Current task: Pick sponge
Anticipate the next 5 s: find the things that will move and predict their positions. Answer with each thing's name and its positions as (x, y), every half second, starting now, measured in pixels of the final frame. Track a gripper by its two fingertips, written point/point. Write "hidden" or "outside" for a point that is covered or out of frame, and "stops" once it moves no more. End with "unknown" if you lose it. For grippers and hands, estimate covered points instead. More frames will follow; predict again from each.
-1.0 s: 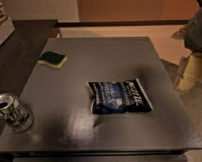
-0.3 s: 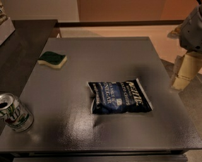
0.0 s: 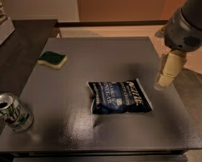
robot gripper: (159, 88)/(156, 35) (133, 82)/(133, 34) (109, 75)/(114, 34) (87, 76)/(96, 38) (68, 79)/(80, 43) (57, 83)/(70, 48) (52, 83)/(65, 50) (50, 81)/(64, 50) (50, 79)/(62, 50) (49, 77)/(60, 52) (51, 72)/(57, 55)

